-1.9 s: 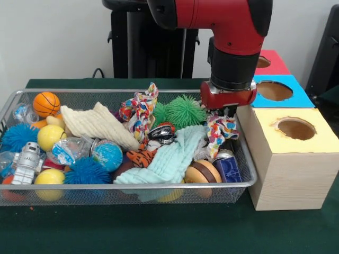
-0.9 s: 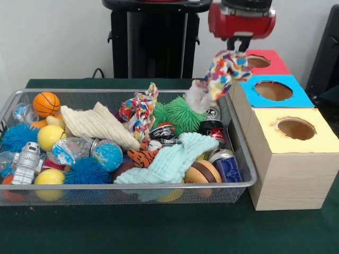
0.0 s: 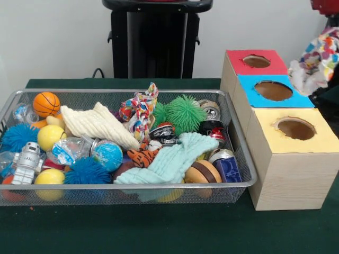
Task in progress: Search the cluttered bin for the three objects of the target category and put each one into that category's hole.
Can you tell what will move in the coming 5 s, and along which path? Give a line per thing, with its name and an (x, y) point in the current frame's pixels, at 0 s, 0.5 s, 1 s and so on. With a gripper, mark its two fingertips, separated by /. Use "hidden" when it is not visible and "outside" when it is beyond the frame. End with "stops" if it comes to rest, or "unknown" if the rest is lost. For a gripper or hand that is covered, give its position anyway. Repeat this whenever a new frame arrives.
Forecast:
crumpled polka-dot paper: (316, 65) (319, 104) (318, 116) (303, 115) (279, 105) (256, 144) (272, 142) (300, 116) (306, 110) stops
robot gripper: (331, 31)/(338, 32) (323, 88)/(334, 89) (321, 103)/(333, 105) (310, 97)/(322, 99) (289, 82)/(301, 83) (268, 119)/(281, 120) (280, 121)/(293, 122) (305, 101)/(318, 102) (312, 99)/(324, 99) stops

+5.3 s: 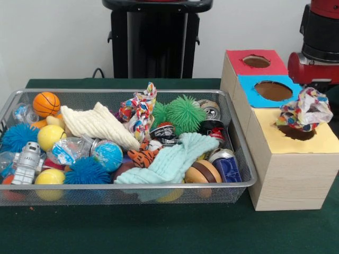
crumpled polka-dot paper: (305, 111) (292, 115) (281, 125) (279, 142) (294, 142) (307, 135) (308, 134) (304, 134) (286, 136) (265, 146) (256, 157)
robot gripper: (309, 97)/(322, 98) (291, 99)/(304, 100) (277, 108)/(290, 108) (288, 125)/(302, 125) (302, 127)/(317, 126) (315, 120)/(329, 120) (318, 118)/(332, 118) (313, 116)/(326, 118) (297, 120)/(310, 122) (283, 129)/(296, 132) (276, 138)/(290, 139)

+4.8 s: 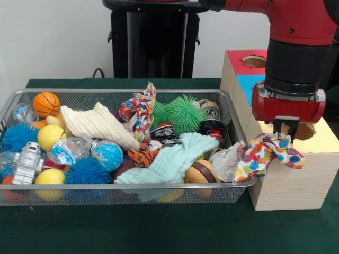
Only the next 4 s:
crumpled polka-dot paper: (256, 157) (256, 157) (260, 151) (263, 141) (262, 136) (264, 136) (273, 133) (279, 131) (293, 128)
robot gripper: (276, 138)/(290, 139) (276, 138)/(290, 139) (278, 131)/(291, 132) (274, 119)/(288, 120) (273, 115)/(287, 115) (278, 116)/(291, 116) (283, 116)/(297, 117) (289, 116)/(302, 117) (298, 120)/(311, 120)

